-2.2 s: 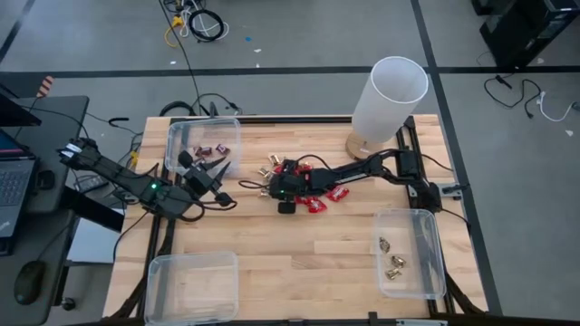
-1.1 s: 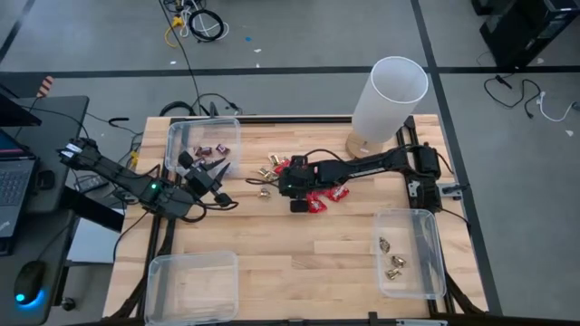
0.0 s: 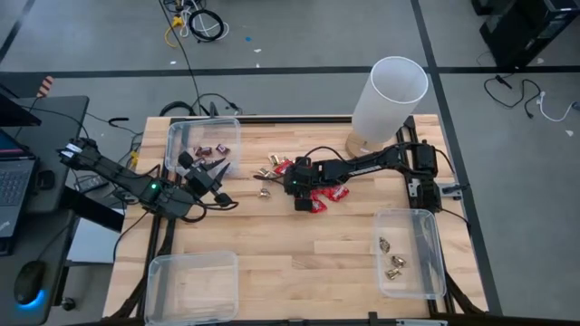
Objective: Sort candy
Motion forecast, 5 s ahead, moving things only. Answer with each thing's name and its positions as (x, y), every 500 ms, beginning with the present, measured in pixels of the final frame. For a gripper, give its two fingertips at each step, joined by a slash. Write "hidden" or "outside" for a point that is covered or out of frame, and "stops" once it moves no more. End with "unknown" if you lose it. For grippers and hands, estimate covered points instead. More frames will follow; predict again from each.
robot's right gripper: (293, 190)/(293, 181) (291, 189)/(292, 180) (290, 191)/(290, 184) (289, 191)/(289, 190) (290, 186)/(290, 185) (324, 184)/(324, 183) (385, 207)/(385, 206) (408, 229)/(408, 229) (407, 247)/(407, 246) (401, 261)/(400, 260) (399, 264)/(399, 263)

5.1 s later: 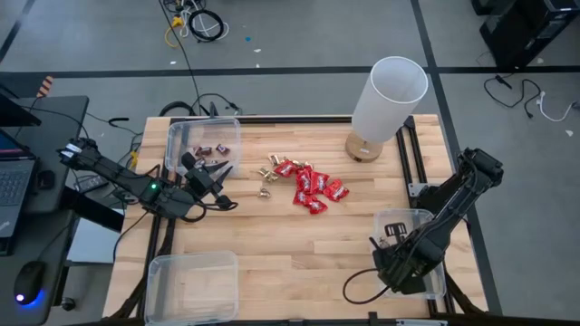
robot's right gripper: (398, 263)/(398, 262) (395, 262)/(394, 257) (374, 230)/(374, 229) (316, 187)/(316, 186) (283, 168)/(283, 167) (261, 175)/(261, 174) (256, 183)/(257, 180) (257, 192)/(259, 185) (266, 196)/(268, 187) stops

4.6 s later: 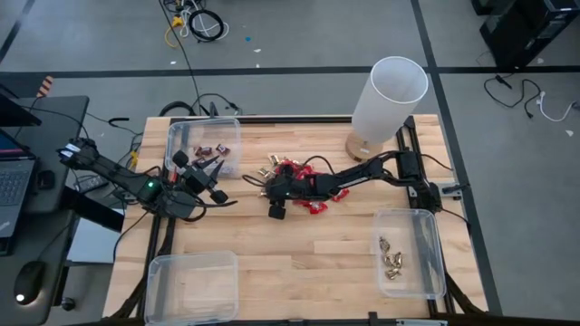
robot's right gripper: (264, 195)/(266, 185) (265, 196)/(268, 186) (265, 197)/(268, 187) (264, 198)/(267, 188) (266, 198)/(269, 189) (267, 199)/(270, 190) (266, 199)/(269, 189) (265, 201)/(268, 192) (265, 199)/(267, 193) (265, 198)/(265, 198) (278, 196)/(278, 196)

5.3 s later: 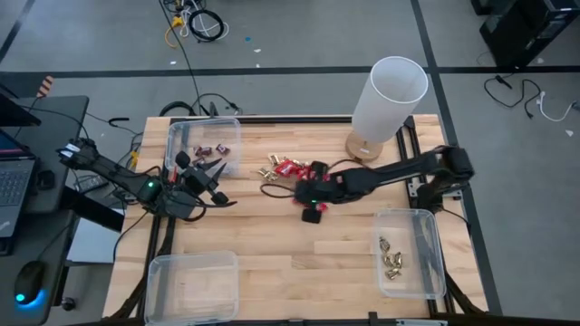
robot's right gripper: (301, 191)/(301, 191) (369, 205)/(369, 205) (412, 230)/(412, 230) (417, 239)/(418, 238) (399, 229)/(401, 225) (353, 188)/(355, 184) (282, 179)/(283, 175) (262, 168)/(263, 163) (262, 173)/(264, 166) (266, 178)/(270, 171) (269, 181)/(272, 174)

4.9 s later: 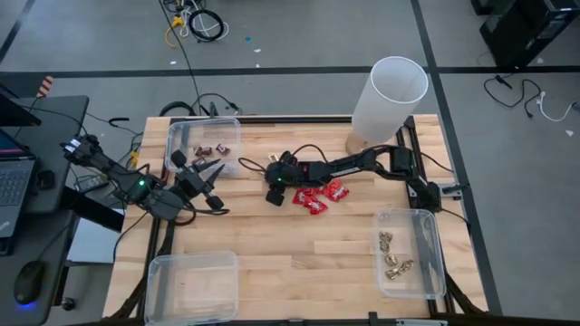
robot's right gripper: (268, 182)/(272, 174) (269, 180)/(272, 175) (270, 179)/(270, 178) (268, 178)/(268, 178) (271, 177)/(271, 177) (294, 179)/(294, 178) (321, 185)/(321, 185) (369, 219)/(369, 219) (396, 227)/(396, 227) (397, 226)/(397, 226) (404, 234)/(404, 234)

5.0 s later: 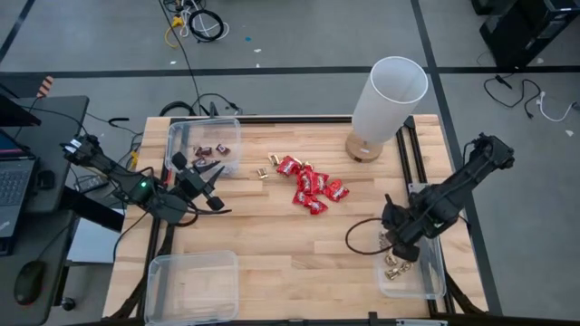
robot's right gripper: (404, 234)/(404, 234) (397, 250)/(397, 250) (398, 251)/(398, 251) (398, 252)/(398, 250) (398, 252)/(398, 250) (398, 251)/(398, 249) (413, 249)/(413, 248) (373, 213)/(373, 213) (323, 173)/(323, 173) (285, 158)/(285, 158) (271, 161)/(271, 161)

